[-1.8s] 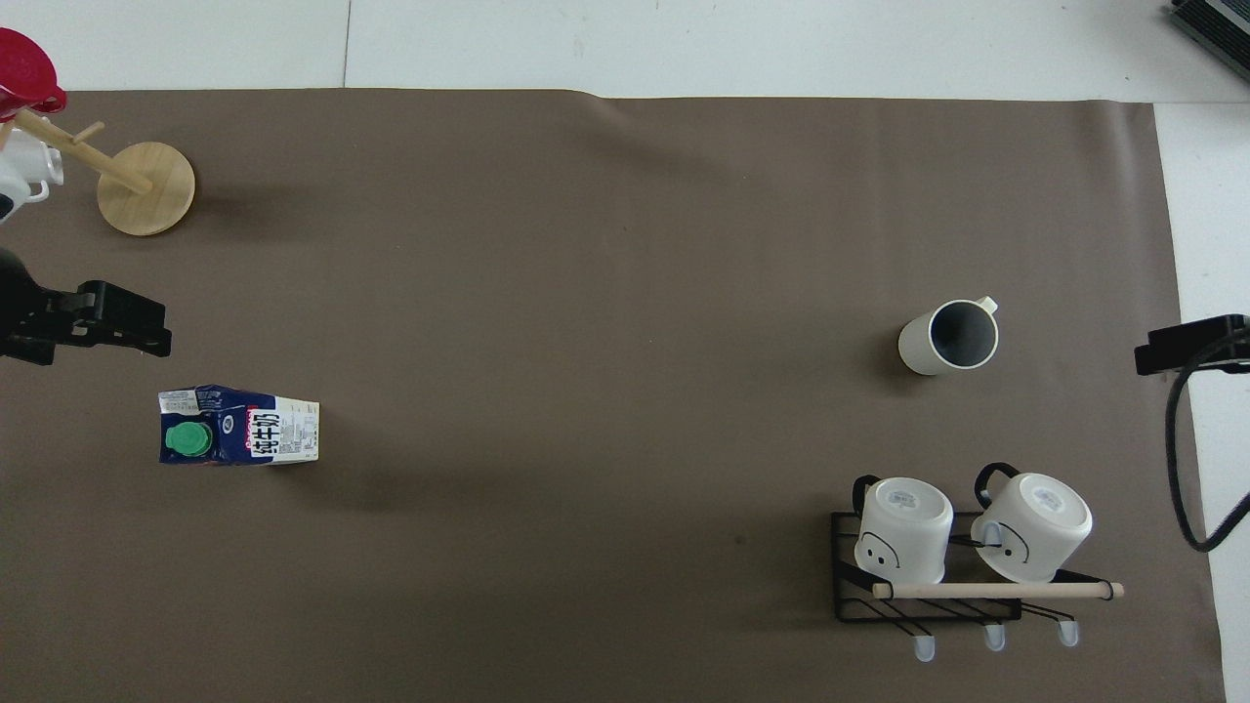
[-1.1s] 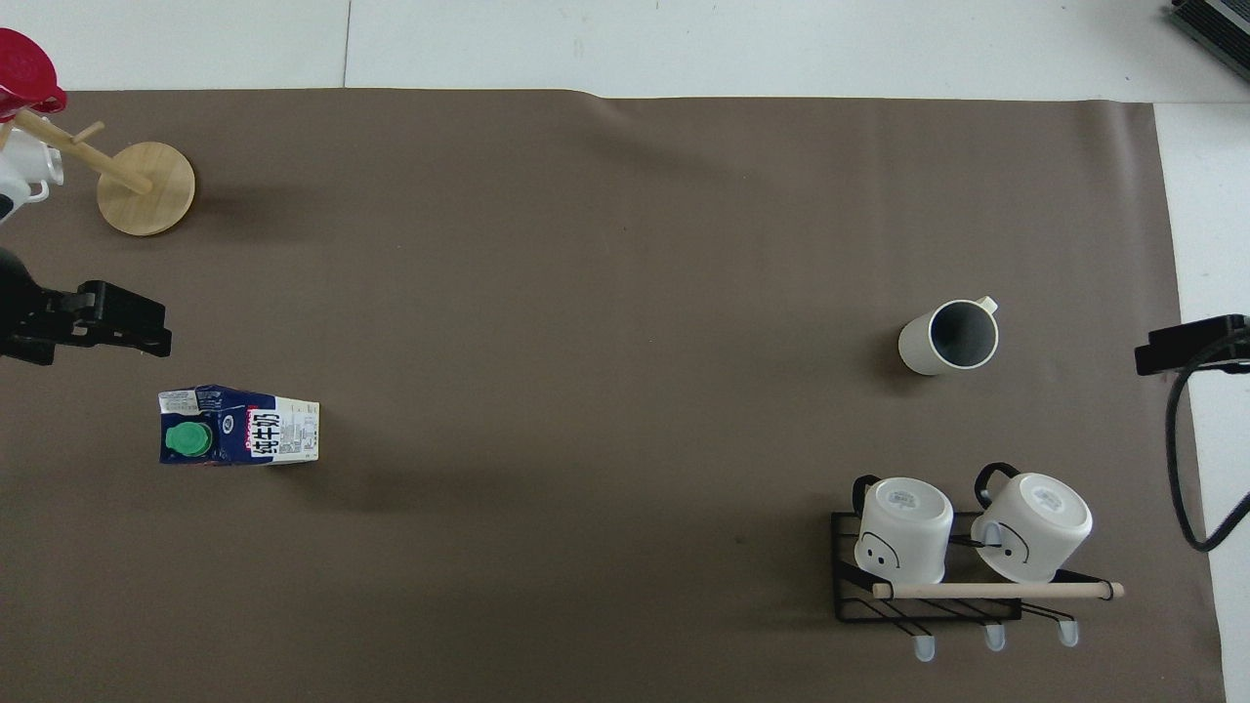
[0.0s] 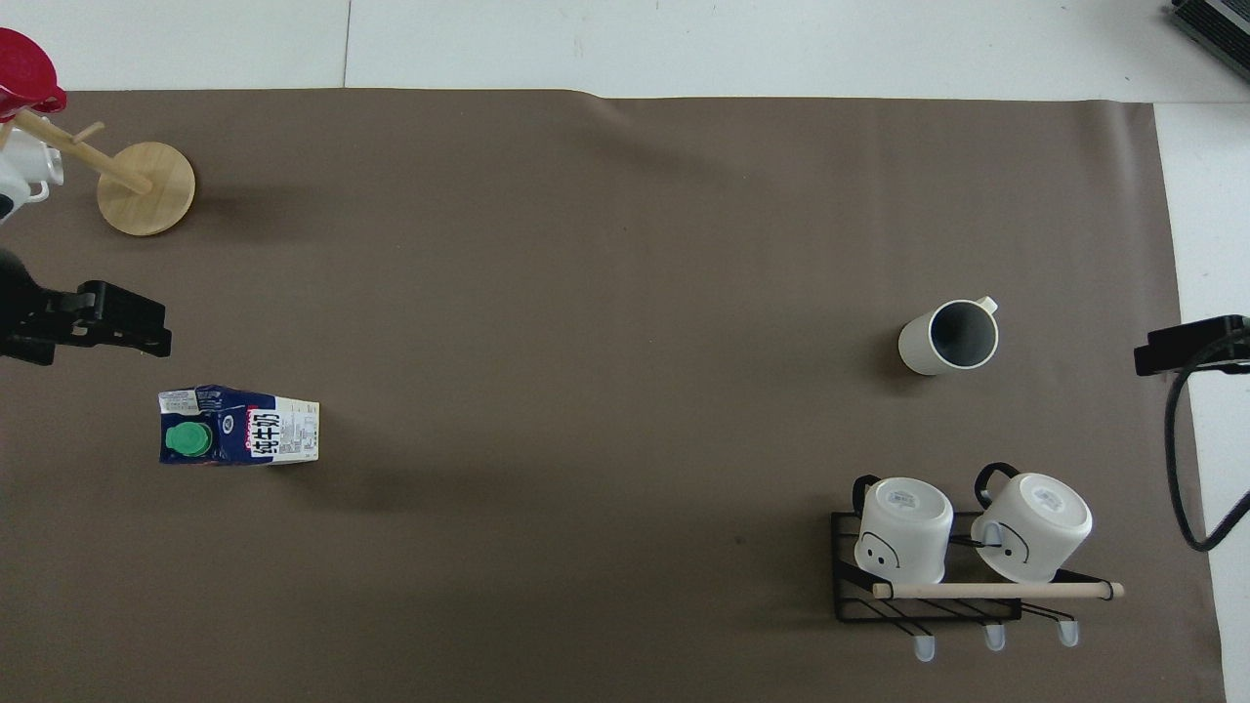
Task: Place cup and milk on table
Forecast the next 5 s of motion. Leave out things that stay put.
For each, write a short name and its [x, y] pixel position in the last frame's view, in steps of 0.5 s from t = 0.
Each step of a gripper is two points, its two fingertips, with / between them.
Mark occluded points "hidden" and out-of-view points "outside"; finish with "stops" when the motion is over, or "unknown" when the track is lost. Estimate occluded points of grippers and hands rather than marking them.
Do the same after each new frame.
robot's right gripper: outside/[1146, 360] outside/[1146, 360] outside/[1149, 361] outside/[1152, 362] outside/[1151, 362] outside/[1145, 366] [1243, 350]/[1130, 348] [1066, 297]/[974, 293] [1007, 307]/[927, 301] [972, 323]/[899, 316] [961, 331]/[891, 322]

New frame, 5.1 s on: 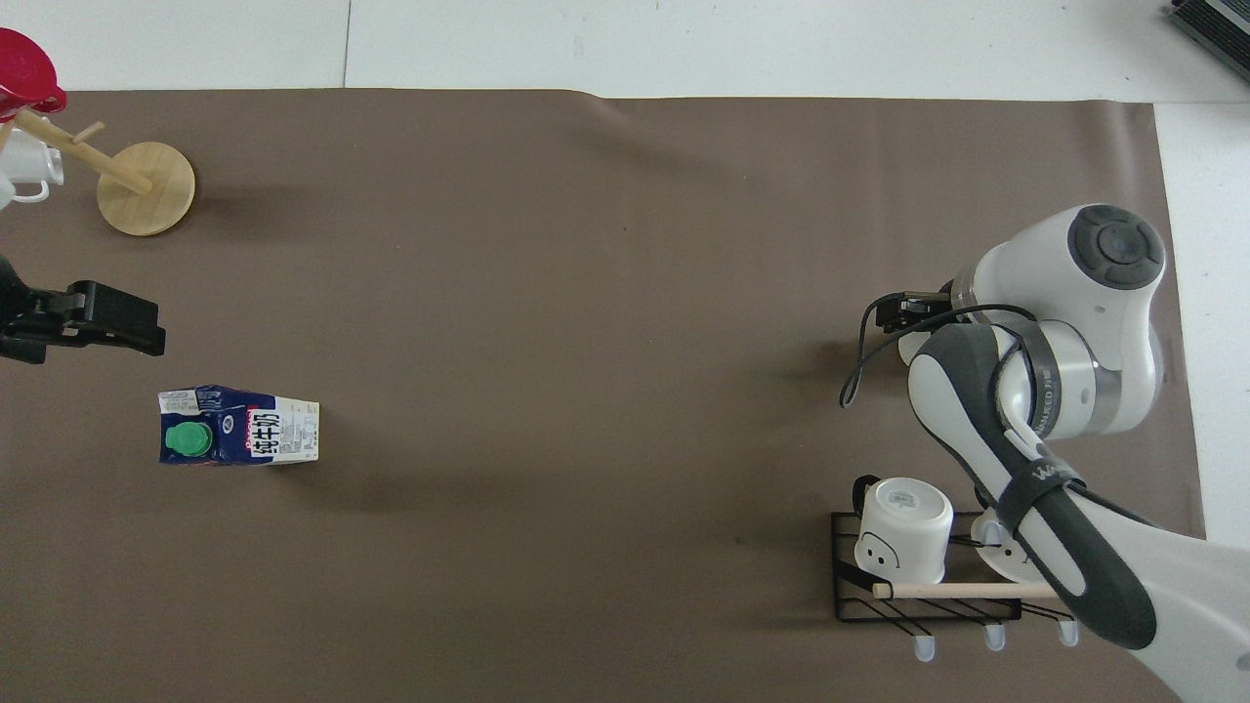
white cup with dark interior: [949, 336] [949, 336] [949, 318] [903, 313] [801, 337] hidden hidden hidden hidden hidden hidden
robot's left gripper: [153, 342]/[40, 350] [152, 342]/[40, 350] [153, 342]/[40, 351] [167, 369]/[58, 377] [193, 392]/[90, 400] [208, 393]/[109, 399] [221, 403]/[125, 406] [231, 423]/[139, 423] [240, 435]/[150, 435] stops
robot's right gripper: [958, 333]/[889, 324] [925, 331]/[911, 329] [922, 316]/[919, 316] [881, 292]/[878, 291] [768, 321]/[765, 319] [683, 364]/[681, 363] [645, 375]/[642, 374] [639, 377]/[637, 375] [632, 378]/[629, 377] stops

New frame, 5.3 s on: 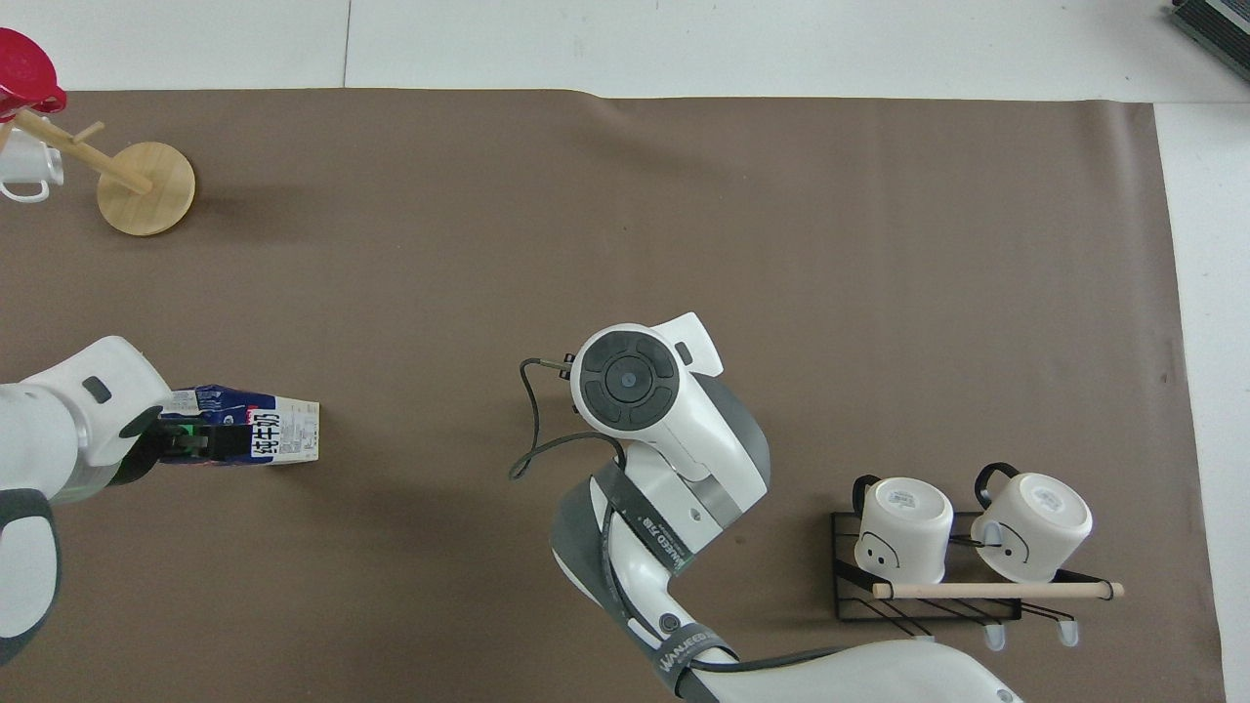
blue milk carton with green cap: [238, 426] [238, 426] [238, 426] [239, 426] [239, 425] [243, 419] [280, 416] [338, 410] [439, 402] [517, 396] [533, 389]
robot's left gripper: [241, 433]/[155, 431] [246, 435]/[161, 432] [247, 435]/[168, 432] [241, 435]/[181, 432] [238, 434]/[185, 431] [233, 424]/[180, 421] [275, 422]/[220, 421] [353, 425]/[295, 429] [439, 397]/[386, 404] [530, 397]/[480, 404] [541, 386]/[492, 392]
robot's right gripper: [642, 390]/[608, 379] [660, 379]/[590, 361] [754, 326]/[673, 308] [865, 313]/[779, 293] [1053, 316]/[956, 300] [1162, 336]/[1061, 319] outside/[1141, 340] outside/[1177, 373] outside/[1167, 381] stops

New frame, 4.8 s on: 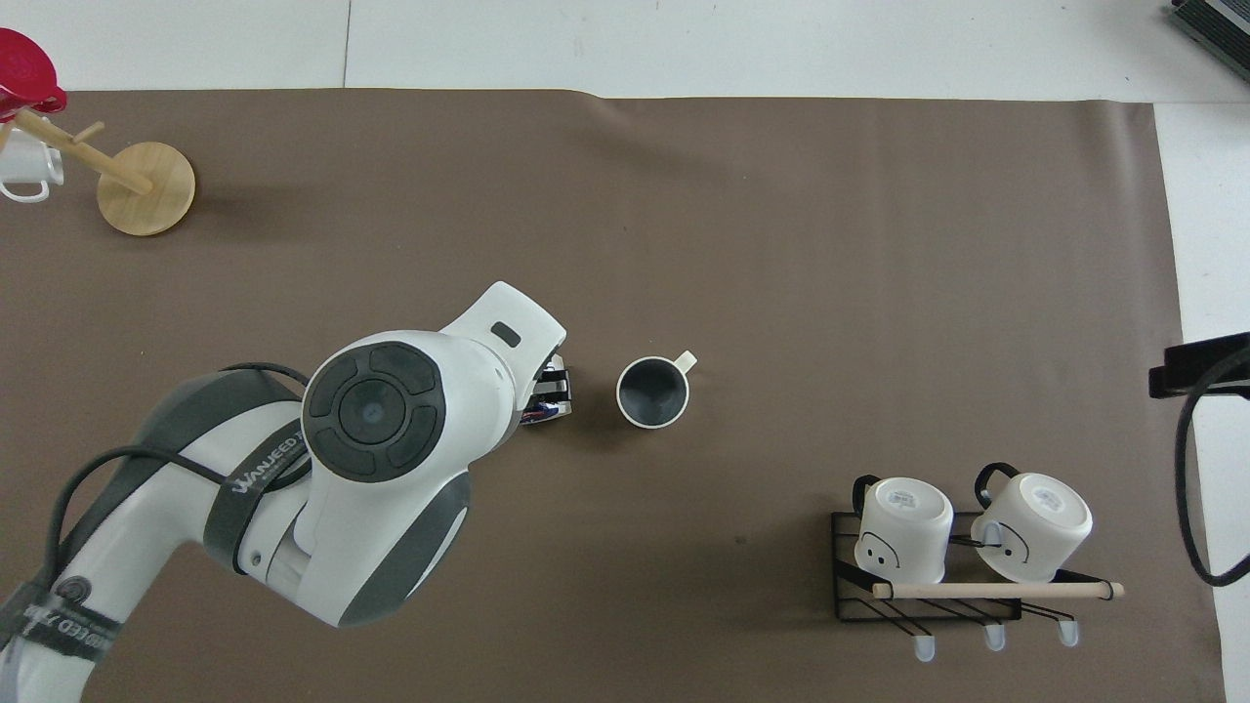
robot's left gripper: [534, 386]/[485, 392] [545, 386]/[494, 392] [557, 385]/[485, 394] [572, 380]/[489, 393] [542, 367]/[452, 385] [405, 360]/[302, 371] [251, 350]/[139, 354] [174, 359]/[63, 362] [173, 366]/[63, 367] stops

